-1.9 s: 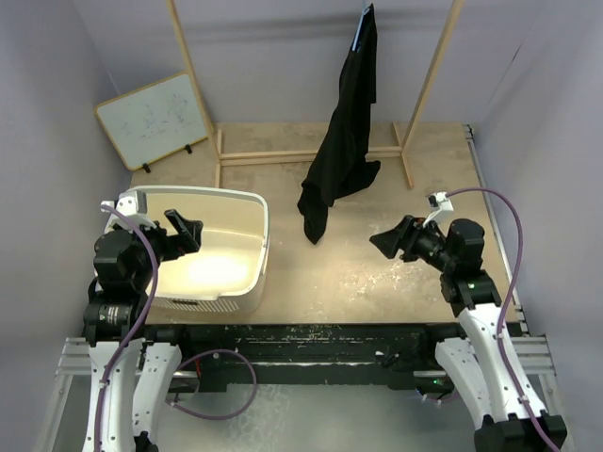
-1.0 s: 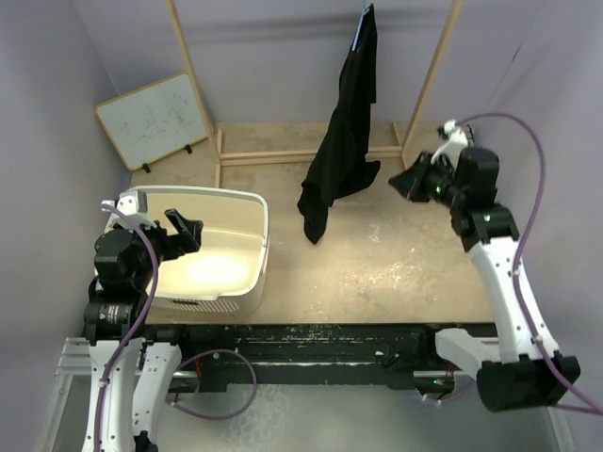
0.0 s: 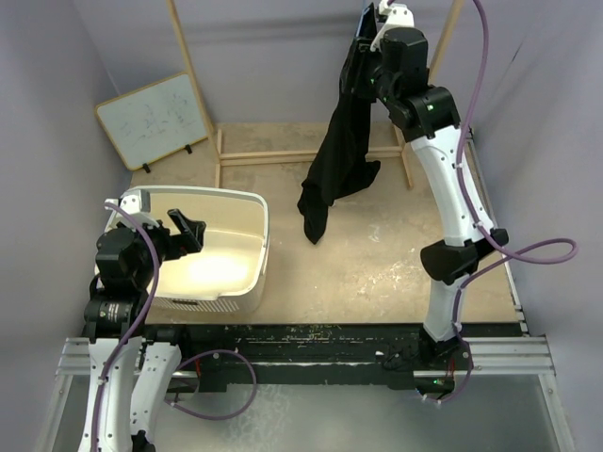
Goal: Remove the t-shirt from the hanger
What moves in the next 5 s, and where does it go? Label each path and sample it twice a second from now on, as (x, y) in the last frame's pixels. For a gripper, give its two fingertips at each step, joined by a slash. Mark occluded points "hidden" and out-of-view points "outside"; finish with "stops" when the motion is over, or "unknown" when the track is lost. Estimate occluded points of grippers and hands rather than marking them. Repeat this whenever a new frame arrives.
black t-shirt: (345, 139) (346, 139) (348, 131) (362, 142) (354, 207) (345, 254) (345, 263) (347, 257) (347, 234) (336, 219) (321, 219)
light blue wire hanger: (360, 38) (361, 39) (369, 34) (375, 65) (350, 150) (332, 195) (332, 201) (347, 191) (349, 159) (341, 141) (329, 147)
robot's left gripper: (169, 227)/(202, 221) (170, 227)/(202, 221) (179, 225)/(200, 222) (186, 222)/(216, 224) (218, 180)/(236, 211) (258, 149)/(256, 183) (293, 162)/(289, 189) (317, 177)/(317, 177) (322, 156)/(322, 156) (278, 135)/(278, 135) (285, 149)/(285, 149)
robot's right gripper: (345, 73)/(364, 74) (361, 81)/(370, 82) (372, 74)/(372, 74) (382, 95)/(382, 95) (382, 198)/(382, 198) (369, 248)/(369, 248) (373, 250)/(373, 250) (384, 243)/(385, 242) (400, 227)/(429, 215) (421, 217)/(432, 215) (423, 208)/(458, 202)

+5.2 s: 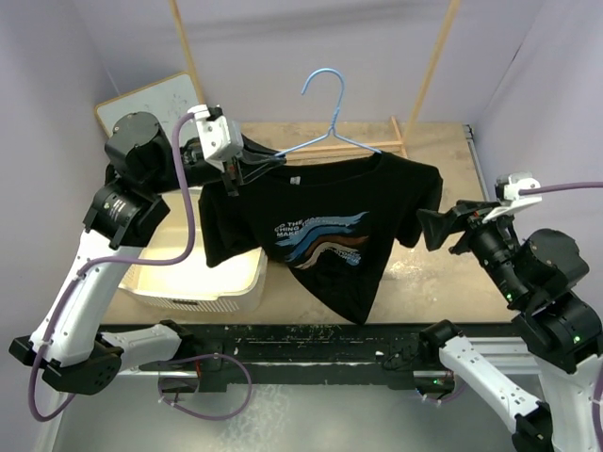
black t-shirt: (320, 222) (318, 229) (327, 231) (311, 237) (299, 238) (300, 242) (324, 254) (347, 270) (341, 276) stops
light blue wire hanger: (330, 152) (321, 160) (307, 171) (287, 186) (278, 181) (254, 176) (260, 143) (355, 129) (384, 252) (375, 239) (373, 237)
robot's left gripper: (285, 155)/(285, 155) (275, 159)/(275, 159) (263, 171)/(263, 171) (236, 192)/(236, 192) (224, 189)/(224, 189) (220, 184)/(220, 184) (256, 148)/(256, 148) (319, 132)/(319, 132) (336, 239)/(336, 239) (331, 226)/(331, 226) (331, 223)/(331, 223)
robot's right gripper: (419, 205)/(454, 198) (424, 198)/(424, 198) (481, 188)/(481, 188) (474, 182)/(474, 182) (459, 197)/(459, 197) (443, 208)/(443, 208) (449, 199)/(449, 199) (433, 208)/(456, 203) (406, 222)/(424, 205) (404, 226)/(423, 216) (404, 226)/(419, 219)

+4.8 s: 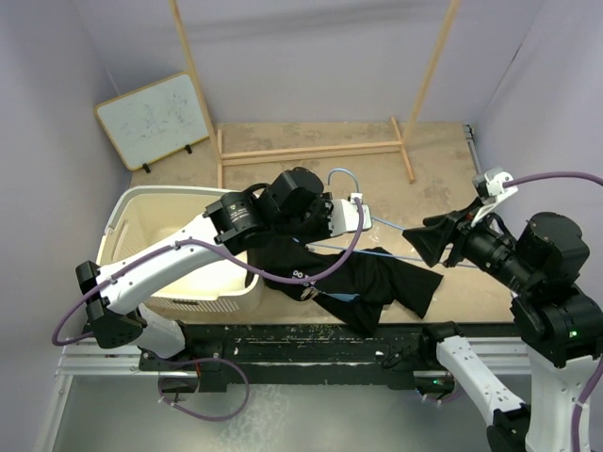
light blue wire hanger: (371, 235) (376, 240) (377, 237) (381, 227) (403, 194) (395, 103) (392, 39) (384, 33) (385, 37) (388, 39) (390, 40)
robot's left gripper: (331, 225)/(331, 225) (330, 218)/(330, 218) (330, 214)/(330, 214) (328, 205)/(328, 205) (307, 169)/(325, 197) (247, 179)/(272, 204) (221, 205)/(245, 227) (215, 213)/(237, 234) (209, 218)/(233, 239) (269, 226)/(291, 254) (321, 253)/(337, 284)
robot's right gripper: (405, 226)/(422, 217) (407, 226)/(407, 226) (405, 226)/(405, 226) (393, 232)/(395, 231) (410, 212)/(410, 212) (408, 94)/(408, 94) (404, 33)/(404, 33) (389, 35)/(389, 35) (366, 49)/(401, 49) (388, 126)/(425, 127) (407, 202)/(442, 203)

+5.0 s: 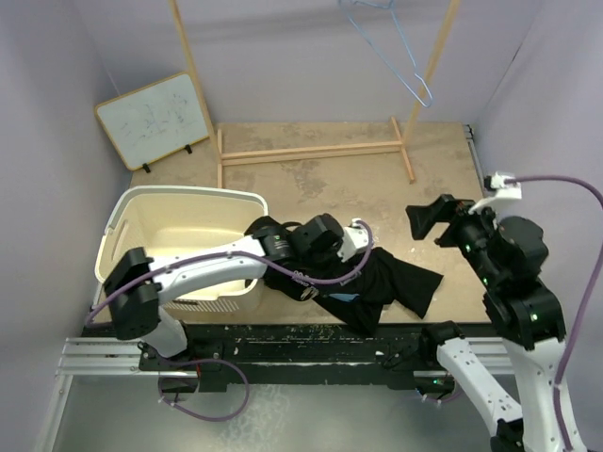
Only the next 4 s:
black t-shirt: (341, 276) (341, 276) (328, 267) (209, 152) (183, 232) (191, 228) (202, 232) (209, 256) (209, 256)
robot's left gripper: (324, 255)/(339, 285) (333, 272)/(345, 301) (335, 254)/(335, 254) (173, 138)/(173, 138) (166, 207)/(170, 207) (181, 198)/(187, 198) (190, 185)/(193, 186) (175, 208)/(215, 212) (176, 229)/(214, 232)
robot's right gripper: (410, 204)/(445, 206) (439, 216)/(474, 220) (439, 219)/(474, 223) (426, 216)/(459, 219) (413, 210)/(443, 211) (410, 210)/(440, 210) (410, 211)/(441, 212) (406, 213)/(436, 214) (391, 207)/(423, 211)

